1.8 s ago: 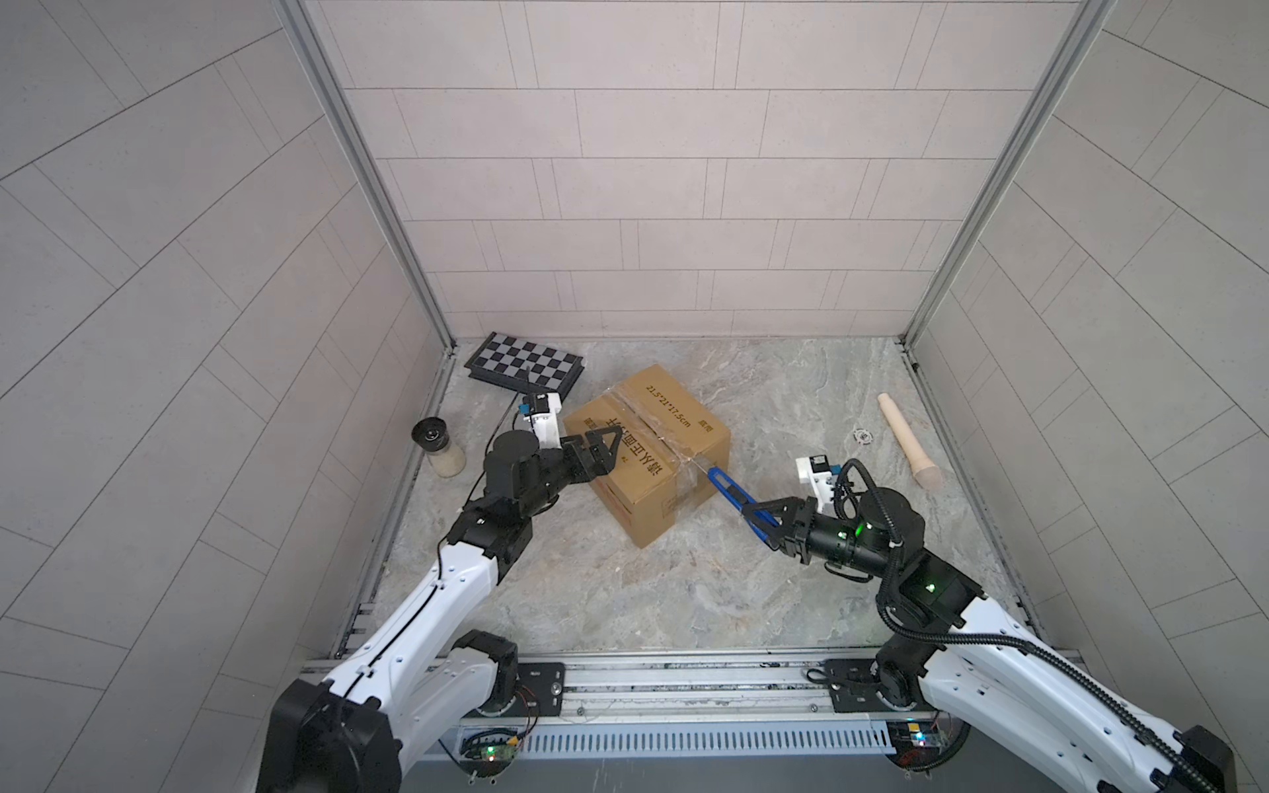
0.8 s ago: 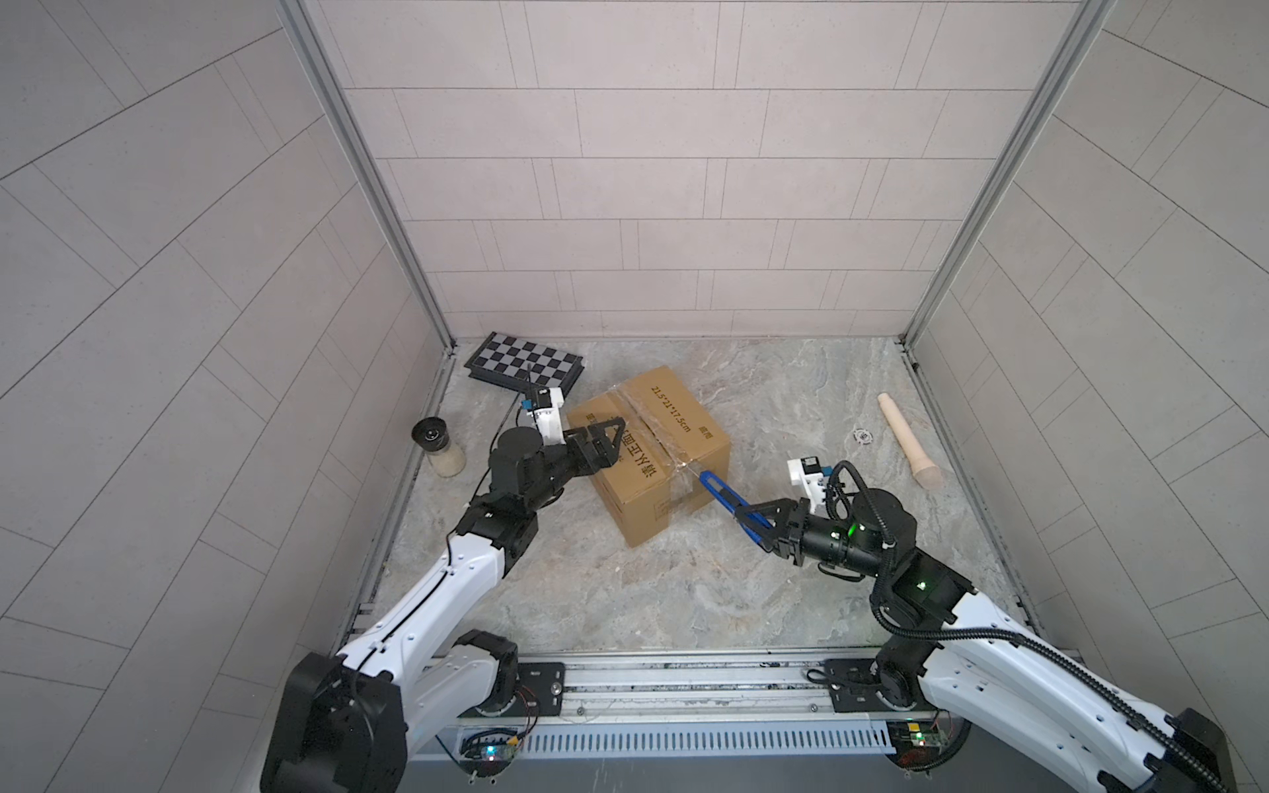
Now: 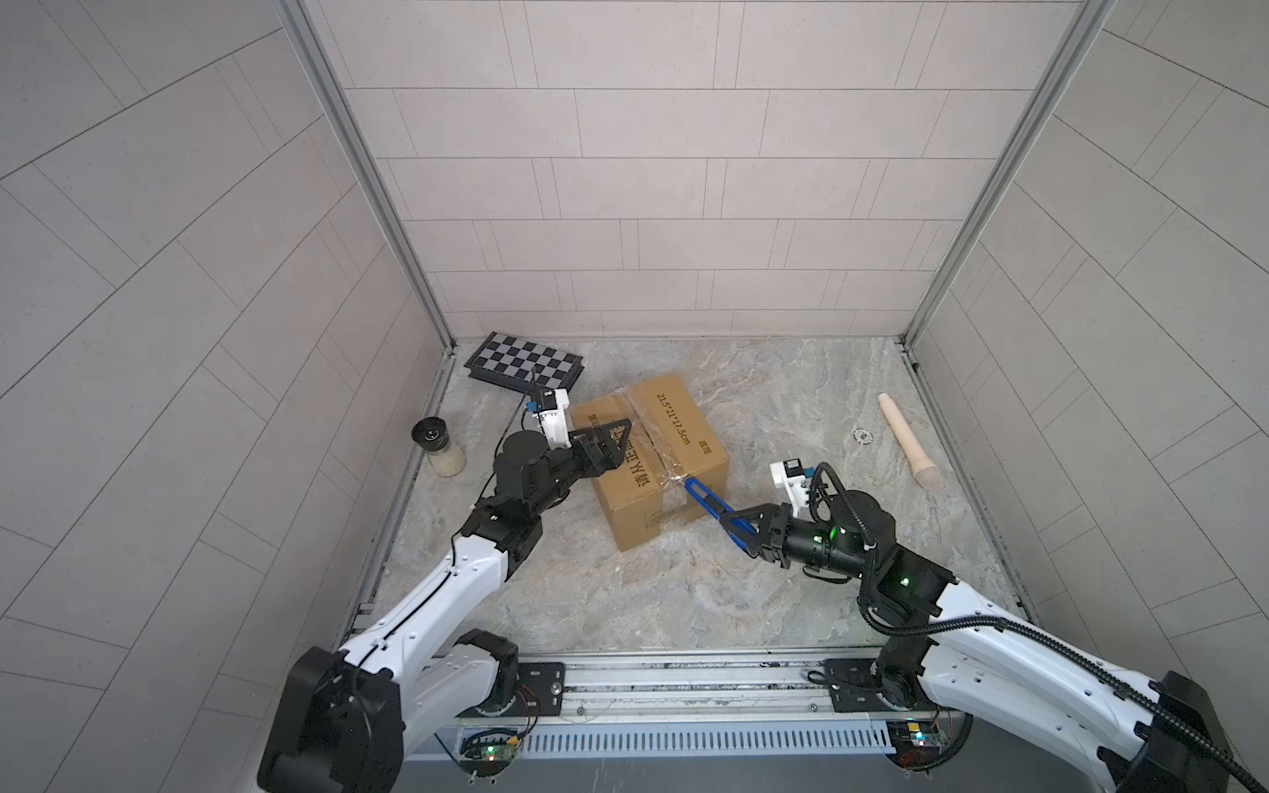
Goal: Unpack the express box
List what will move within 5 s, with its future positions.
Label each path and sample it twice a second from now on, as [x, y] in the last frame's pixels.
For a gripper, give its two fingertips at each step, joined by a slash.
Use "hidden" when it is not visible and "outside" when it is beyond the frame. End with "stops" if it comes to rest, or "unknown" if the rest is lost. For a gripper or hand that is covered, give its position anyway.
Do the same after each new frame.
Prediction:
taped cardboard box: [650, 458] [652, 458] [652, 455] [654, 450] [658, 445] [658, 441] [655, 436] [656, 436] [660, 436] [667, 436] [672, 437]
blue utility knife: [716, 511] [717, 509] [714, 501] [708, 494] [706, 494] [704, 492] [700, 488] [698, 488] [697, 491] stops
left gripper: [632, 420]/[623, 460] [622, 441]/[614, 481] [623, 452]/[616, 491] [634, 452]/[628, 490] [639, 453]/[633, 492] [643, 455]/[637, 496] [647, 458]/[643, 499] [648, 456]/[644, 497] stops
right gripper: [722, 515]/[732, 535] [723, 514]/[733, 533] [719, 507]/[729, 525] [713, 499]/[723, 517] [711, 498]/[721, 517] [706, 496]/[716, 515] [699, 494]/[709, 511] [697, 494]/[707, 511] [693, 498]/[702, 515] [688, 505]/[696, 521] [684, 508]/[692, 523]

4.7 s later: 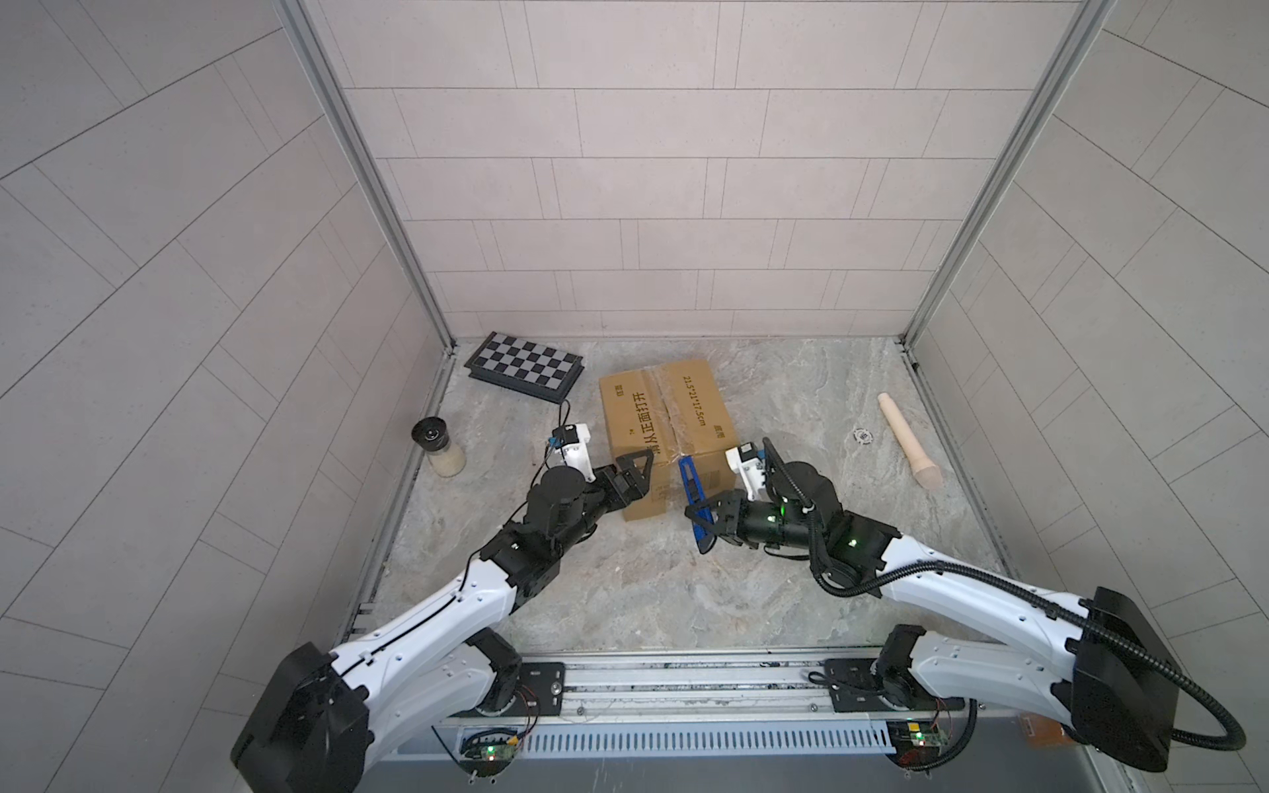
taped cardboard box: [670, 436] [674, 438] [677, 440] [683, 445] [701, 447] [722, 448] [705, 454] [710, 456] [723, 447] stops
blue utility knife: [694, 500] [690, 499] [687, 498] [686, 504] [701, 511] [720, 518] [701, 524] [710, 528] [747, 528] [794, 525] [820, 525]
left gripper: [652, 450]/[648, 490] [653, 446]/[648, 488] [654, 443]/[648, 486] [656, 442]/[650, 486] [653, 434]/[647, 479] [649, 424]/[643, 471] [678, 414]/[669, 459] [699, 410]/[690, 450] [698, 410]/[693, 447] [684, 412]/[683, 447] [667, 398]/[666, 433]
right gripper: [686, 508]/[694, 523] [682, 508]/[690, 523] [679, 508]/[687, 523] [677, 514]/[686, 530] [691, 521]/[701, 536] [710, 528]/[720, 542] [695, 534]/[705, 548] [704, 539]/[714, 553] [739, 539]/[749, 553] [784, 535]/[794, 550] [808, 536]/[818, 552]

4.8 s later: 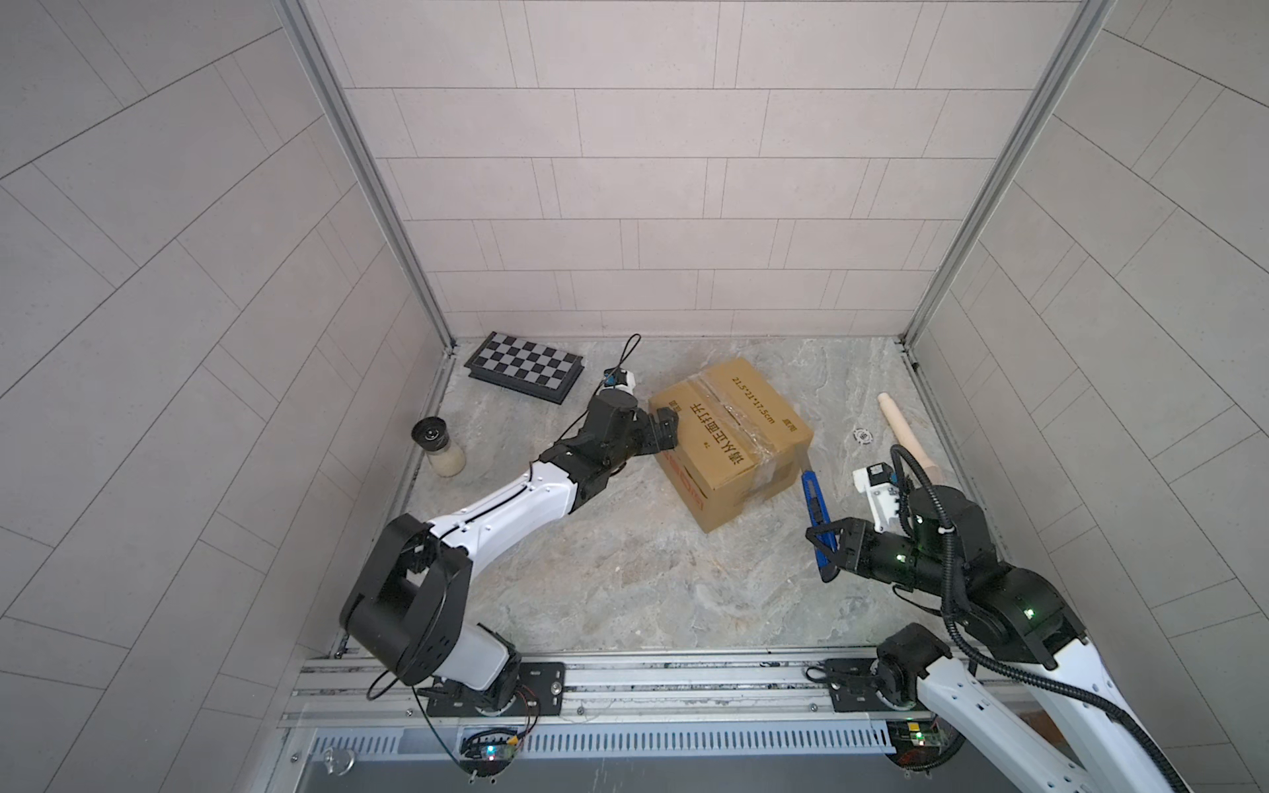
taped cardboard box: [730, 440] [732, 440] [719, 429] [705, 423] [689, 423] [672, 424] [672, 423] [671, 422] [668, 423] [677, 427] [678, 429]
blue utility knife: [817, 521] [825, 531] [803, 489] [790, 469] [793, 480] [795, 492] [773, 472] [751, 449] [739, 425] [765, 446] [776, 488]
left gripper: [676, 410]/[676, 446] [654, 379]/[650, 414] [670, 391]/[660, 424] [669, 393]/[657, 426] [643, 380]/[635, 415] [617, 367]/[613, 404] [622, 383]/[616, 418] [631, 404]/[622, 437] [648, 434]/[637, 474] [659, 444]/[645, 485] [675, 450]/[659, 493]
right gripper: [805, 531]/[815, 547] [813, 543]/[823, 559] [793, 501]/[802, 513] [782, 481]/[790, 491] [785, 493]/[794, 504] [787, 506]/[797, 517] [765, 485]/[774, 495] [744, 462]/[752, 472] [736, 442]/[744, 450] [756, 459]/[766, 470] [766, 500]/[776, 513]

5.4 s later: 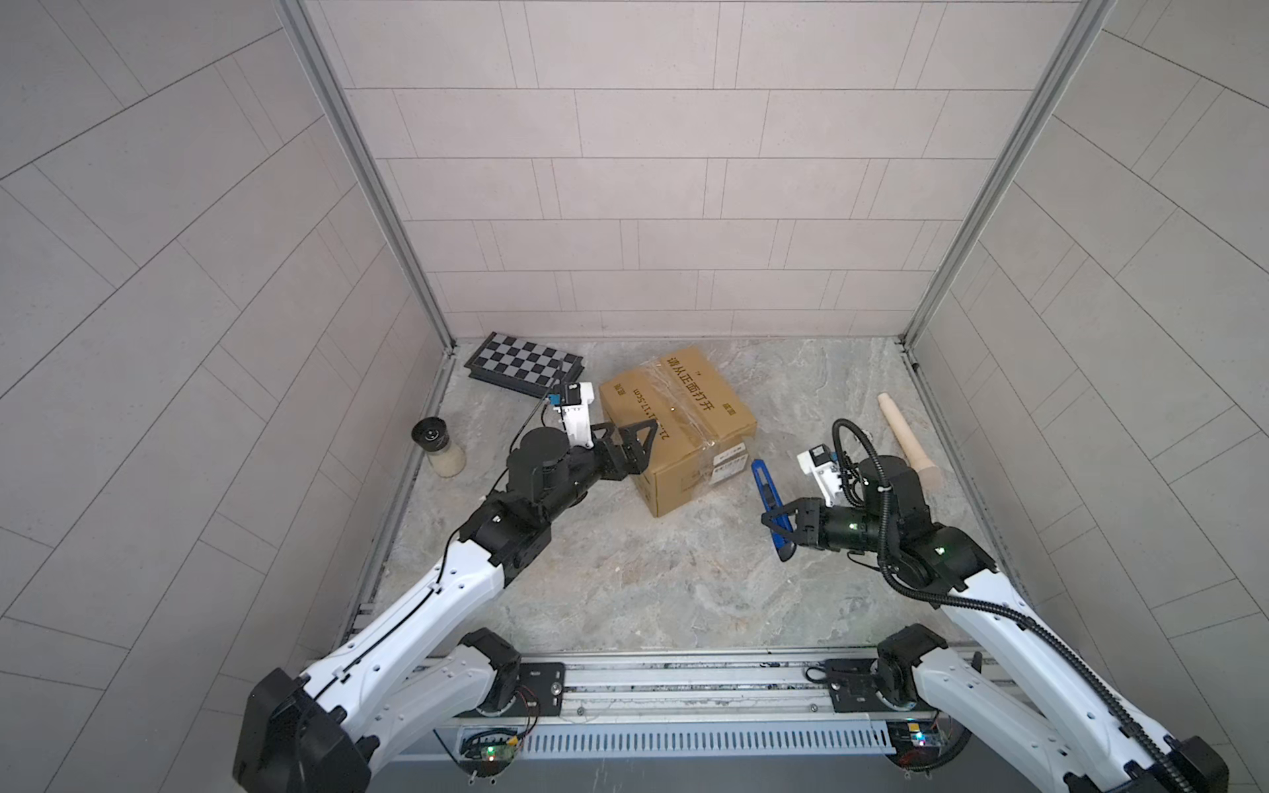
left gripper: [656, 420]/[644, 468] [665, 418]/[654, 462] [675, 415]/[664, 456] stops

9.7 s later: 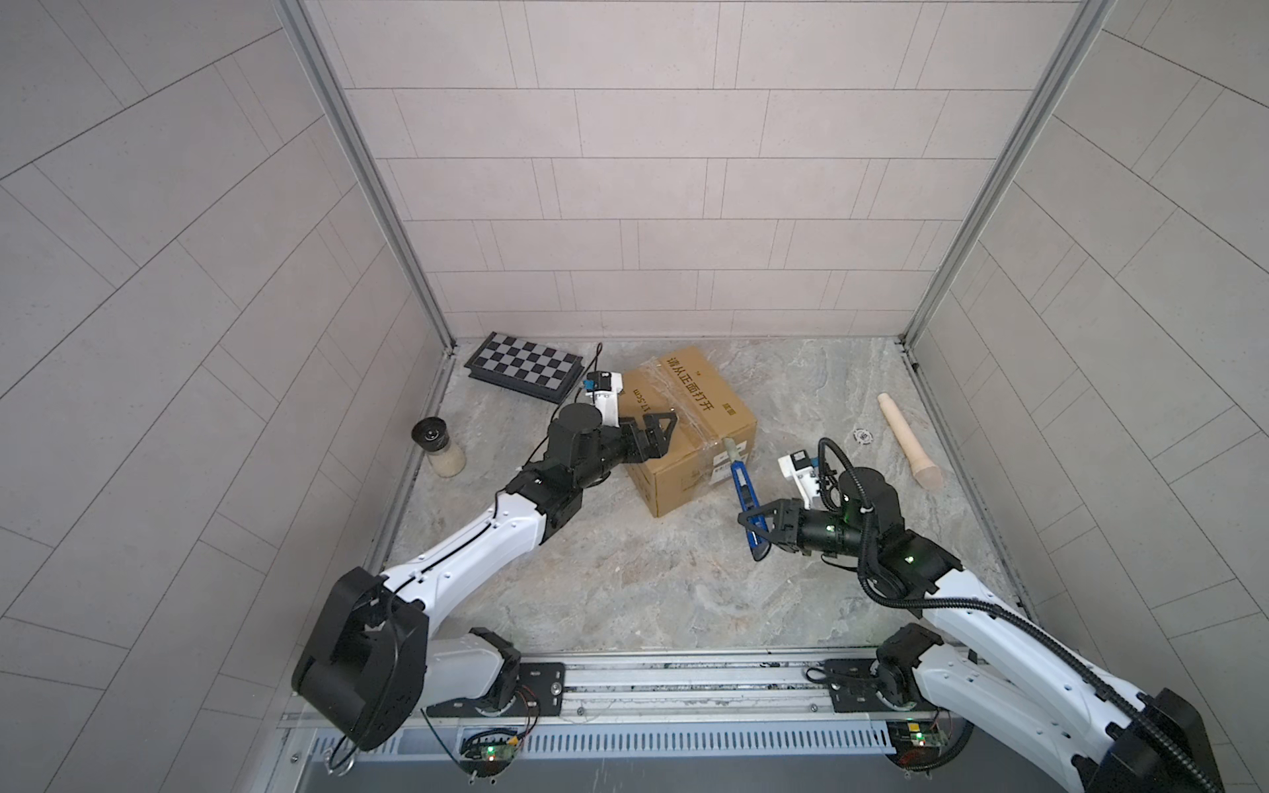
taped cardboard box: [678, 430] [675, 430] [674, 430] [674, 430] [674, 430] [673, 429] [671, 441] [672, 472] stops
blue utility knife: [748, 506] [744, 504] [745, 505] [747, 509] [767, 473] [766, 414] [735, 414] [740, 448] [746, 496] [752, 543] [757, 591]
left gripper: [676, 412]/[668, 454] [676, 412]/[666, 454] [667, 414]/[658, 457] [651, 420]/[644, 465] [644, 416]/[639, 459] [645, 412]/[640, 450] [647, 425]/[643, 464] [642, 458]/[638, 504] [646, 461]/[640, 506] stops
right gripper: [738, 515]/[748, 531] [732, 515]/[742, 530] [733, 516]/[743, 531] [737, 519]/[747, 535] [755, 483]/[765, 496] [760, 423]/[769, 431] [739, 424]/[745, 434] [742, 464]/[748, 474] [744, 511]/[753, 523] [747, 558]/[758, 573] [749, 605]/[763, 623]

